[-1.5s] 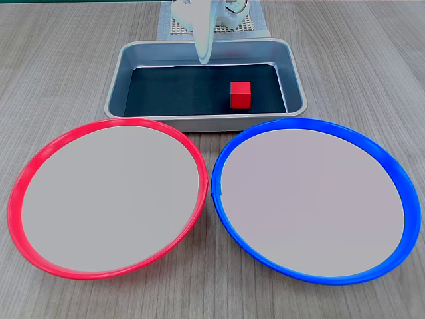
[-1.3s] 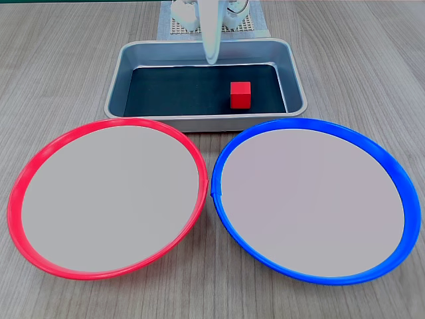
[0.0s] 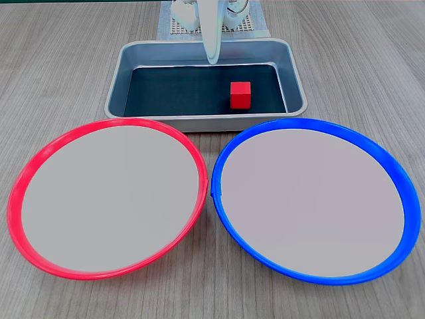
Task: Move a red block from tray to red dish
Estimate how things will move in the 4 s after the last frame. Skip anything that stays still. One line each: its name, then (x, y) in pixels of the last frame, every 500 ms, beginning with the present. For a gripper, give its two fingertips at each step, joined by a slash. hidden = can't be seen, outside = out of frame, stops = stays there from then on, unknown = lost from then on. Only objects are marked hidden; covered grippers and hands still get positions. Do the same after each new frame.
red block: (240, 95) (241, 95) (241, 94) (238, 84) (210, 65) (151, 163) (98, 225) stops
white robot gripper: (212, 57)/(212, 62) (221, 73)/(221, 71) (230, 89)/(229, 81) (234, 92)/(232, 79) (205, 72)/(206, 62) (141, 171)/(146, 152) (124, 167)/(134, 136) (220, 55)/(220, 61) (213, 57)/(213, 62)

